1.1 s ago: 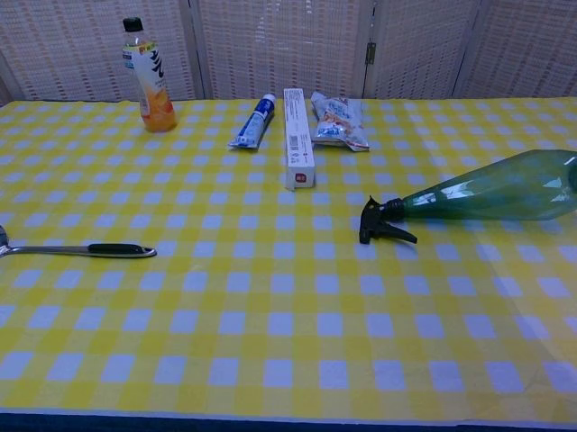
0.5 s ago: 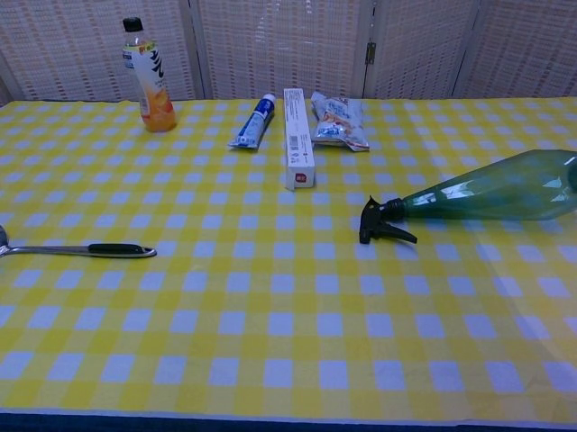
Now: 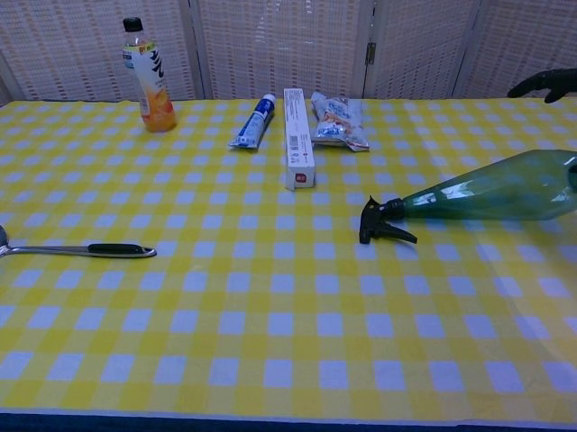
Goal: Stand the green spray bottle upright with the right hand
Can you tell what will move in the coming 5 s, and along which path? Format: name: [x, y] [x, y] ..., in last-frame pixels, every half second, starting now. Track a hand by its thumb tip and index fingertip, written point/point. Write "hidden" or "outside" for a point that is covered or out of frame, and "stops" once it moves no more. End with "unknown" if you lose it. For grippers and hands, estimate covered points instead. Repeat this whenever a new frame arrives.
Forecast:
green spray bottle: [489, 194] [489, 194] [490, 195] [473, 187] [452, 130] [481, 82] [502, 106] [488, 129] [485, 135] [490, 138] [493, 138]
right robot hand: [570, 170]/[509, 95] [457, 222]/[408, 165] [444, 225]/[413, 192] [423, 204]/[402, 177] [413, 113]/[409, 75] [494, 39]/[496, 10] [534, 39]/[541, 10] [508, 76]/[520, 42] [503, 86]/[500, 56] [511, 100]/[523, 51] [522, 110]/[546, 54]

